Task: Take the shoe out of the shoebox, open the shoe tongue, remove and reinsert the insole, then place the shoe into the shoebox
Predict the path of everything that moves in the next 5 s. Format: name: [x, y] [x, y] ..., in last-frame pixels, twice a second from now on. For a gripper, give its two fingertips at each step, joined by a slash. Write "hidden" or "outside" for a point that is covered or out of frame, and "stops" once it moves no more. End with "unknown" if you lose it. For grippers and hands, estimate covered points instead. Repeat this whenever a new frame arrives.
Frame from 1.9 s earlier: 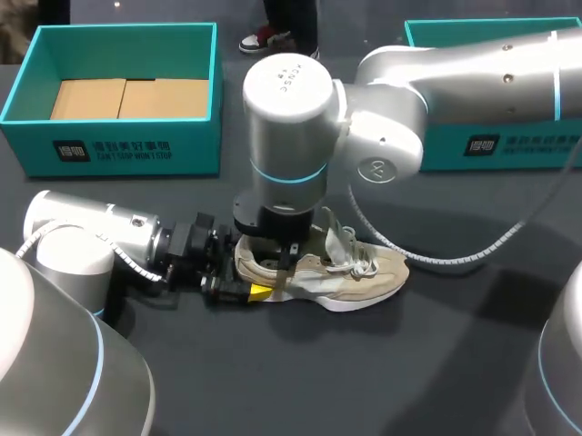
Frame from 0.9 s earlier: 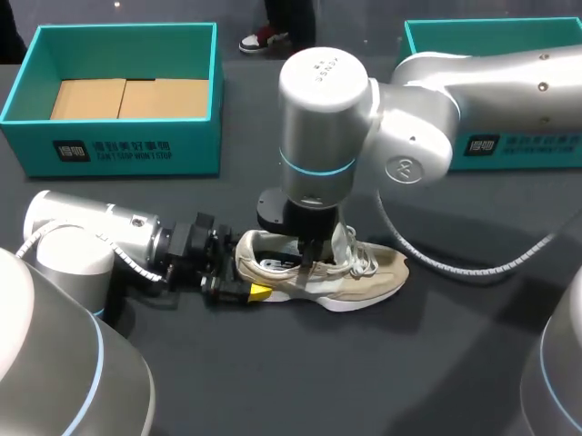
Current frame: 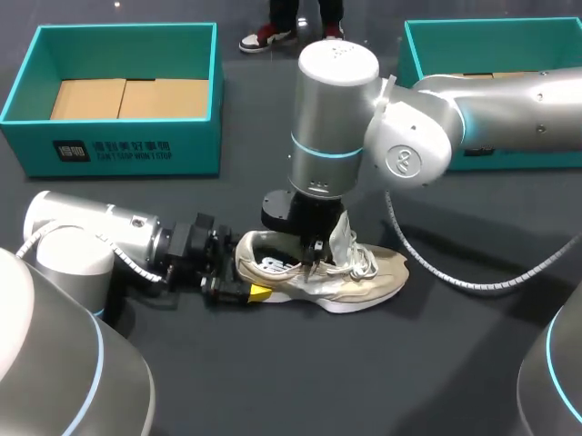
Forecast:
black insole: [324, 273] [324, 271] [324, 268] [316, 264] [301, 259] [294, 257] stops
robot's right gripper: [307, 281]/[308, 278] [310, 280]/[310, 277] [320, 272]/[320, 269] [308, 260]/[307, 257] [284, 253]/[283, 250] [281, 258]/[274, 236] [281, 248]/[275, 229] [282, 253]/[270, 220] [274, 243]/[269, 218] [274, 241]/[271, 228] [273, 247]/[269, 238]

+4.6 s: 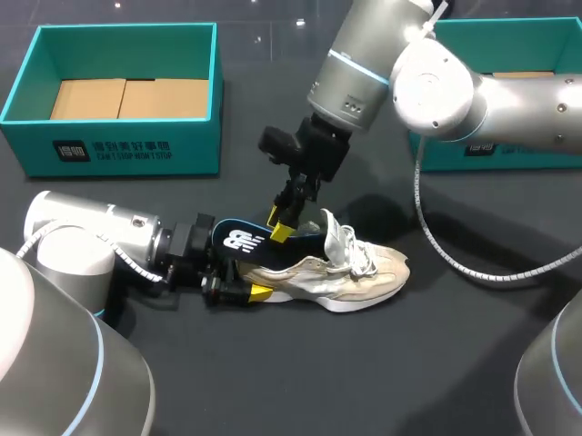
black insole: [290, 255] [290, 255] [290, 255] [290, 256] [285, 252] [272, 243] [266, 227] [262, 210] [279, 186] [299, 161] [314, 148]
robot's right gripper: [275, 242]/[272, 230] [273, 250]/[268, 241] [271, 255]/[266, 248] [268, 254]/[265, 251] [260, 251]/[259, 250] [241, 237]/[240, 236] [229, 216]/[228, 214] [238, 203]/[237, 202] [247, 161]/[246, 159] [272, 161]/[271, 159] [292, 126]/[290, 125]

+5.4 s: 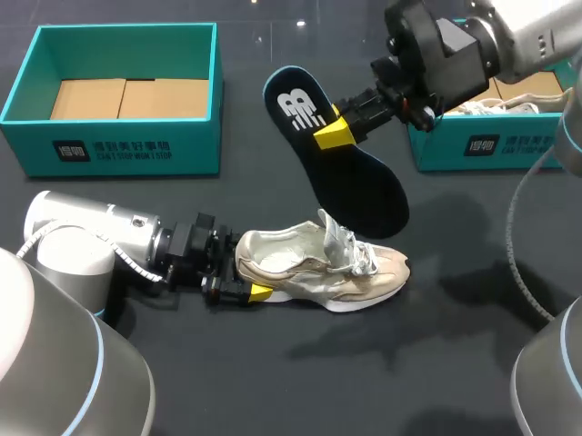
black insole: [338, 158] [378, 155] [416, 156] [442, 171] [440, 182] stops
robot's left gripper: [276, 255]/[271, 291] [276, 255]/[271, 291] [276, 255]/[271, 291] [276, 255]/[271, 291] [276, 255]/[271, 291] [274, 250]/[269, 287] [263, 248]/[257, 288] [245, 247]/[239, 289] [242, 247]/[235, 289] [238, 243]/[237, 286] [239, 236]/[237, 281]
robot's right gripper: [315, 142]/[313, 140] [369, 125]/[368, 123] [395, 131]/[394, 129] [427, 146]/[426, 143] [424, 157]/[423, 154] stops

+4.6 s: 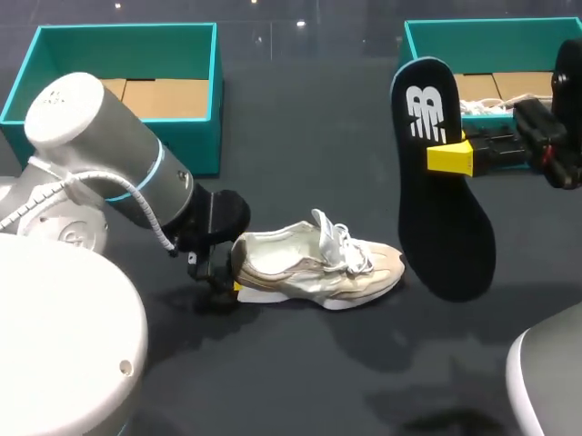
beige sneaker: [316, 267] [316, 267] [316, 267] [316, 267] [316, 267] [316, 267] [314, 266] [311, 265] [309, 264] [304, 266] [293, 259]
robot's left gripper: [238, 244]/[237, 288] [241, 235]/[238, 280] [248, 226]/[244, 269] [260, 196]/[256, 240] [283, 198]/[278, 240] [294, 217]/[293, 250] [300, 239]/[300, 257] [300, 248]/[300, 250] [298, 242]/[297, 243] [295, 242]/[294, 243] [289, 229]/[288, 230]

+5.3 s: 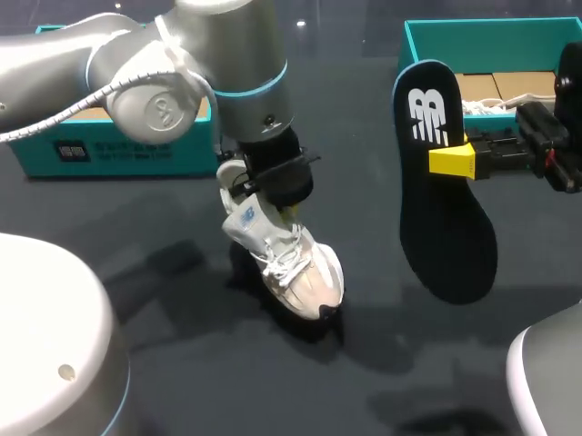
beige sneaker: [282, 244] [280, 247] [277, 251] [282, 261] [288, 271] [293, 279] stops
robot's left gripper: [287, 217]/[286, 218] [289, 218]/[287, 219] [297, 232]/[296, 232] [301, 247]/[300, 246] [306, 256]/[305, 256] [317, 265]/[308, 263] [343, 232]/[297, 232] [340, 169]/[287, 183] [323, 153]/[276, 180] [330, 131]/[295, 169] [329, 105]/[308, 148]

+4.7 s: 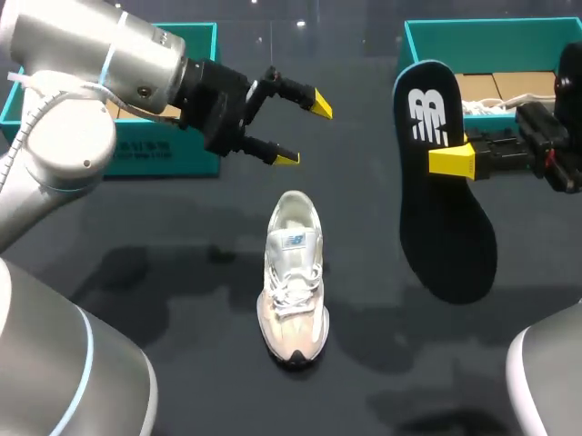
black insole: [443, 186] [443, 186] [444, 183] [428, 159] [409, 138] [397, 120] [394, 114] [385, 111] [367, 112] [347, 111] [337, 121]
robot's left gripper: [329, 117]/[301, 157] [325, 97]/[309, 143] [303, 84]/[302, 130] [299, 76]/[297, 123] [300, 75]/[297, 122] [299, 75]/[297, 122] [299, 75]/[297, 122] [304, 80]/[302, 126] [308, 91]/[307, 138] [314, 96]/[312, 143] [320, 97]/[318, 134]
robot's right gripper: [427, 162]/[426, 160] [427, 162]/[426, 160] [430, 155]/[430, 154] [417, 127]/[416, 126] [396, 99]/[396, 100] [383, 83]/[383, 84] [380, 71]/[380, 72] [370, 68]/[370, 70] [346, 67]/[346, 70] [332, 78]/[332, 80] [322, 88]/[322, 90]

